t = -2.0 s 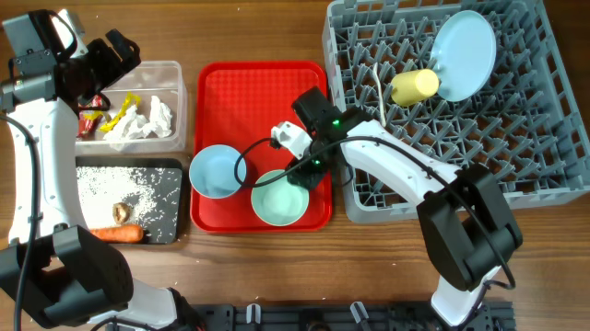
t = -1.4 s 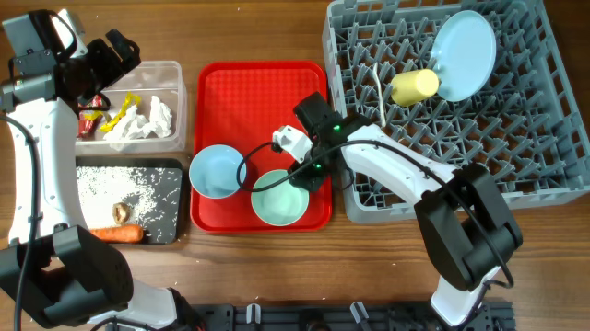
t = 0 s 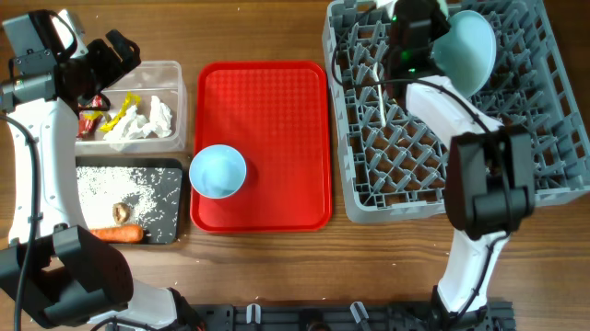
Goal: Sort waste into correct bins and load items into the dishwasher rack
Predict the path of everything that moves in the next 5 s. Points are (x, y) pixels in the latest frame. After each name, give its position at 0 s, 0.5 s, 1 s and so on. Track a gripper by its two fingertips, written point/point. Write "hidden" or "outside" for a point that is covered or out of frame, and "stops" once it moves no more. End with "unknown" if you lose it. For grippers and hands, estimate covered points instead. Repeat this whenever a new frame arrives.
green bowl: (415, 13) (407, 32) (399, 51) (398, 51) stops
light blue bowl: (218, 171) (218, 171) (218, 171) (218, 171) (218, 171) (218, 171) (218, 170) (218, 162) (309, 138) (431, 114) hidden
robot's right gripper: (436, 3)/(436, 3) (391, 18)/(402, 6) (378, 29)/(396, 14) (317, 58)/(345, 44) (248, 140)/(266, 126) (246, 171)/(258, 160) (232, 156)/(243, 146) (233, 149)/(234, 147) (306, 94)/(307, 94) (484, 108)/(484, 108) (486, 127)/(486, 127)

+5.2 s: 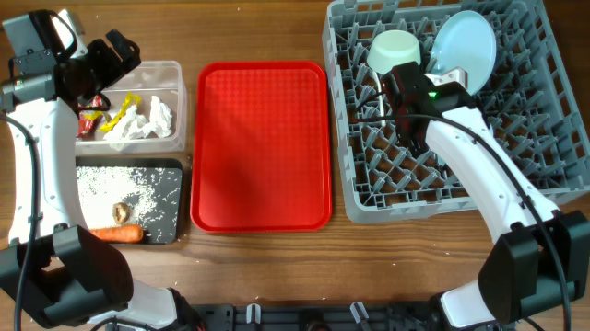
light blue bowl: hidden hidden hidden (466, 131) (443, 145) (420, 159) (412, 164) stops
robot's right gripper: (486, 124)/(487, 124) (476, 118)/(476, 117) (487, 113)/(487, 113) (477, 114)/(477, 113) (442, 117)/(442, 116) (383, 134)/(400, 114) (381, 108)/(418, 98) (397, 121)/(448, 121) (397, 115)/(448, 113) (498, 136)/(583, 126) (468, 163)/(532, 162)

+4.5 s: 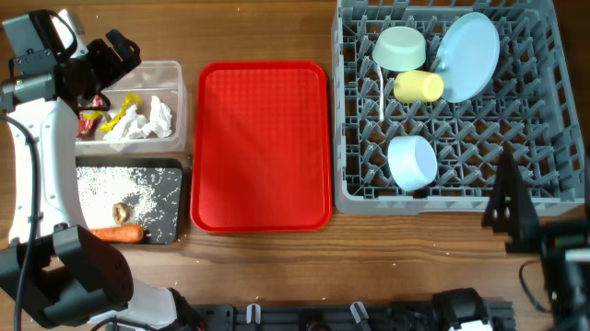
robot's left gripper: (101, 75)/(137, 48) (101, 75)/(137, 48) (101, 75)/(137, 48) (101, 75)/(137, 48) (101, 75)/(137, 48) (101, 75)/(137, 49) (10, 78)/(74, 51) (19, 178)/(90, 157) (104, 162)/(156, 155) (123, 168)/(169, 161) (146, 179)/(190, 171)
robot's right gripper: (502, 146)/(587, 136) (466, 162)/(528, 161) (436, 160)/(484, 163) (427, 166)/(476, 168) stops

